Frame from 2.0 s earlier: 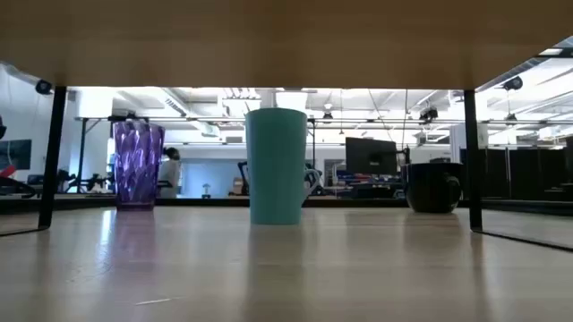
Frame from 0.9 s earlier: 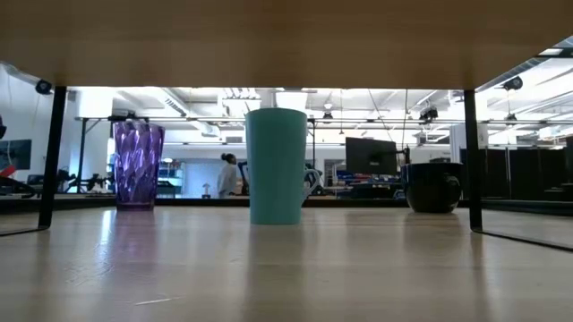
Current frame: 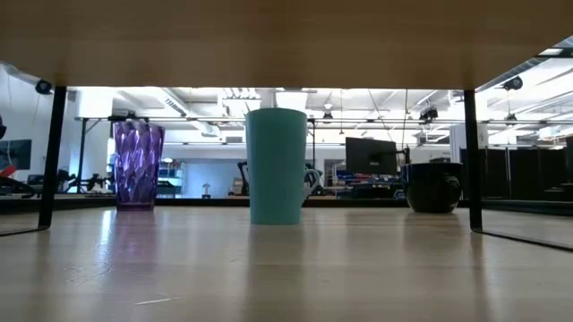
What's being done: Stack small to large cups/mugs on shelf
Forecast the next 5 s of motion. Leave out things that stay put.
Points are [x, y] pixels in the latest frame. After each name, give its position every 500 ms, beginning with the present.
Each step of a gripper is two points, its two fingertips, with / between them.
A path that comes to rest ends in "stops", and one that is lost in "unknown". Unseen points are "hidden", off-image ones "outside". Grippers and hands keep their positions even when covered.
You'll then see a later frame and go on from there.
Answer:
black robot gripper: outside outside outside outside outside outside [438, 123]/[457, 124] [436, 145]/[453, 146] [439, 174]/[456, 174] [442, 182]/[457, 183] [441, 177]/[450, 178]

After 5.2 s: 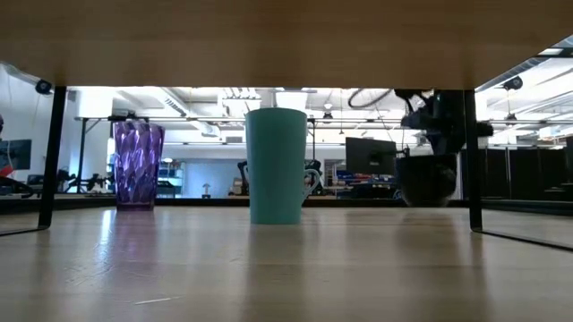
black mug: [426, 181] [409, 120] hidden hidden hidden hidden hidden hidden hidden hidden hidden
black robot gripper: [441, 175]/[447, 176] [423, 115]/[429, 116] outside outside outside outside [319, 84]/[338, 98] [305, 109]/[326, 122] [283, 151]/[306, 161] [283, 162]/[302, 170] [290, 168]/[297, 171]

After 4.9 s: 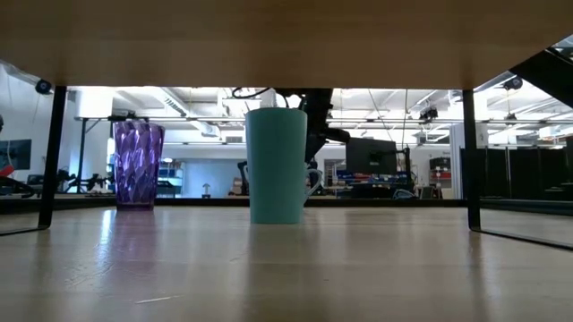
light blue mug: [282, 186] [283, 186] [283, 185] [286, 136] hidden hidden hidden hidden hidden hidden hidden

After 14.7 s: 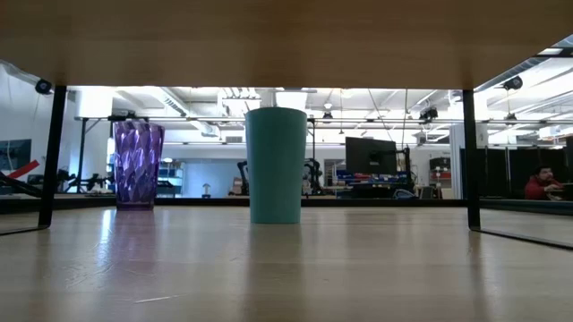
tall teal cup: [276, 165] [276, 165] [276, 165] [276, 165] [276, 165] [276, 165] [276, 165] [277, 165] [280, 162] [286, 154] hidden
black robot gripper: outside outside outside outside outside outside [272, 125]/[295, 132] [280, 135]/[295, 140] [291, 143]/[298, 145] [297, 136]/[304, 139] outside

